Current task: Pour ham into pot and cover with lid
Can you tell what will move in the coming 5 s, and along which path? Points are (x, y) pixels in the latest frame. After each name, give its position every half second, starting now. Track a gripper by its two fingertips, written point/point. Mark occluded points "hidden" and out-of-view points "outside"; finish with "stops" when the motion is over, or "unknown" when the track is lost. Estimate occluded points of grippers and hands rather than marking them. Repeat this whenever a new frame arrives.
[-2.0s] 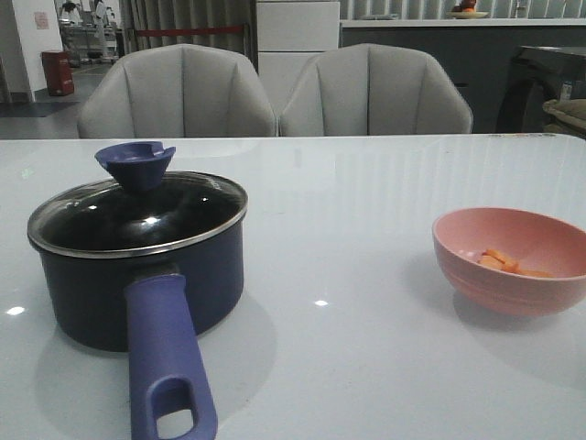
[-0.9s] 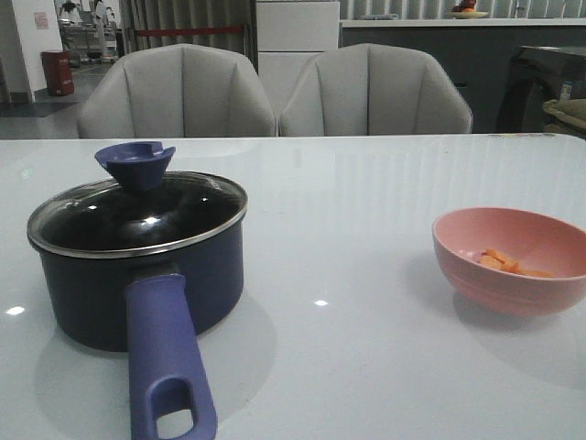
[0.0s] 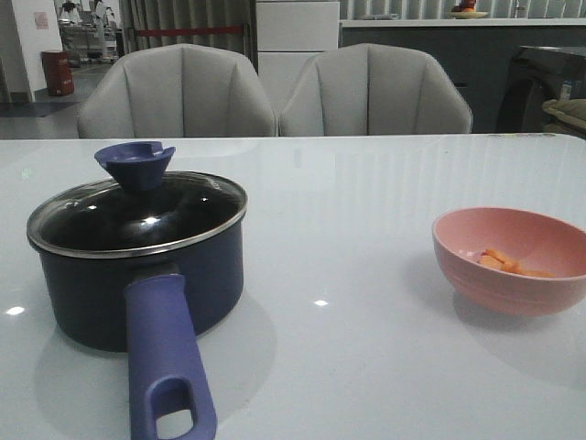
robot's left gripper: outside outside outside outside (75, 33)/(159, 16) (130, 102)/(210, 95) (148, 137)/(225, 133) (144, 154)/(221, 151) (142, 158)/(219, 156) (143, 171)/(219, 172) (155, 170)/(206, 170)

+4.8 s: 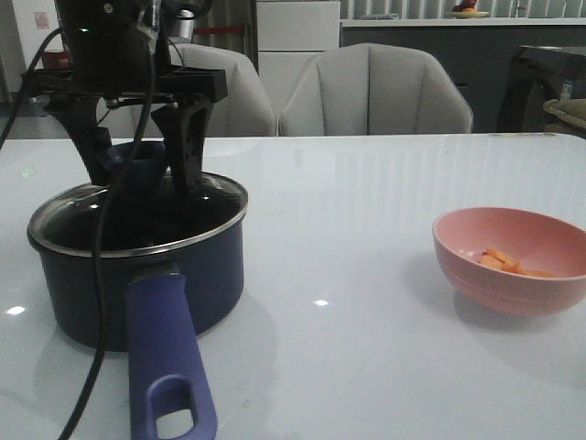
glass lid with blue knob: (137, 207) (137, 207) (144, 194) (87, 138) hidden hidden hidden hidden (7, 275) stops
robot's left gripper: (153, 170)/(208, 170) (155, 170)/(206, 170) (157, 150)/(208, 148) (106, 87)/(159, 86) outside outside outside outside outside outside outside

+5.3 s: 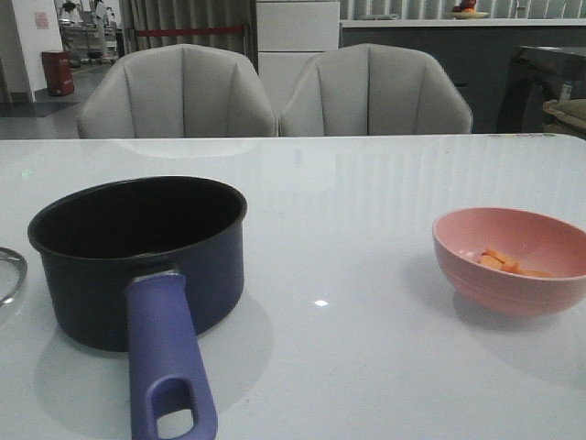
pink bowl: (515, 261) (515, 261) (515, 261) (515, 261) (515, 261) (515, 261) (498, 221) (383, 138) (228, 114) (164, 117) (130, 84)
orange ham slices: (511, 266) (511, 266) (511, 266) (511, 266) (511, 266) (512, 266) (494, 228) (379, 151) (227, 137) (167, 155) (135, 134)
robot's right gripper: outside outside outside outside outside outside (576, 252)/outside (438, 128)/(456, 129) (279, 130)/(299, 130) (236, 82)/(256, 80) (190, 61)/(209, 57)

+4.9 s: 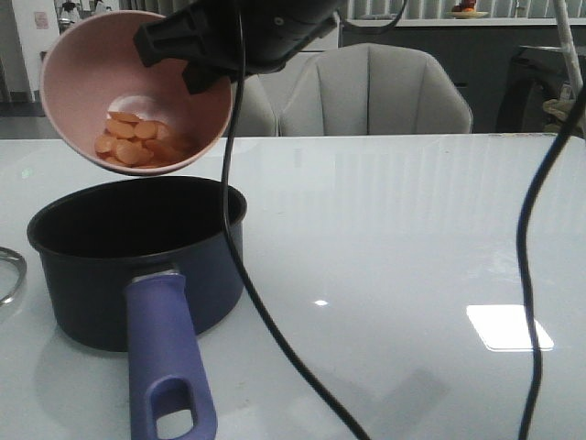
pink bowl: (136, 93) (104, 48) (161, 61) (138, 71) (121, 67) (112, 45) (123, 36) (206, 8) (348, 41) (432, 133) (512, 223)
orange ham slices: (140, 142) (114, 98) (174, 116) (160, 174) (143, 179) (124, 119) hidden hidden hidden hidden hidden
robot's right gripper: (199, 73)/(218, 70) (165, 15)/(184, 9) (211, 24)/(228, 13) (165, 33)/(181, 16) (165, 22)/(182, 5) outside outside outside (396, 5)/(412, 0) (528, 100)/(547, 98) (584, 222)/outside

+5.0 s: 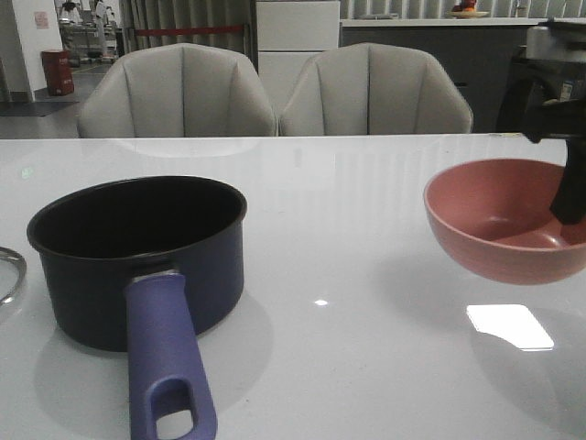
pink bowl: (513, 221) (498, 273) stops
robot's right gripper: (584, 218)/outside (541, 239)/(581, 239) (548, 95)/outside outside outside outside stops

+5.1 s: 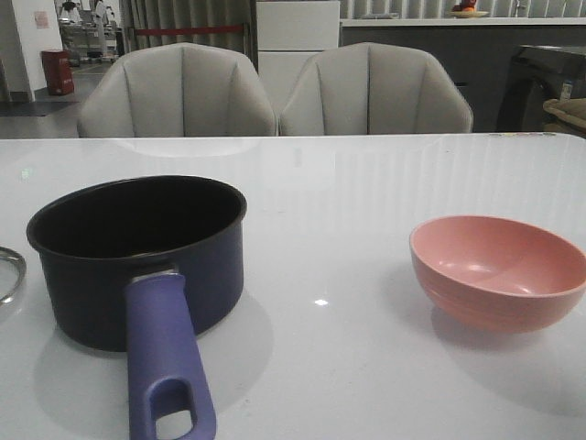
glass lid with blue knob: (7, 275) (8, 275) (9, 276) (9, 277) (11, 225) (37, 190) (78, 191) (119, 192) (138, 196) (140, 202) (141, 203)
robot's left gripper: outside outside outside outside outside outside/(6, 113) (121, 123)/(161, 124) (151, 138)/(190, 140) (154, 153)/(194, 156) (151, 158)/(198, 161) (143, 132)/(192, 134)

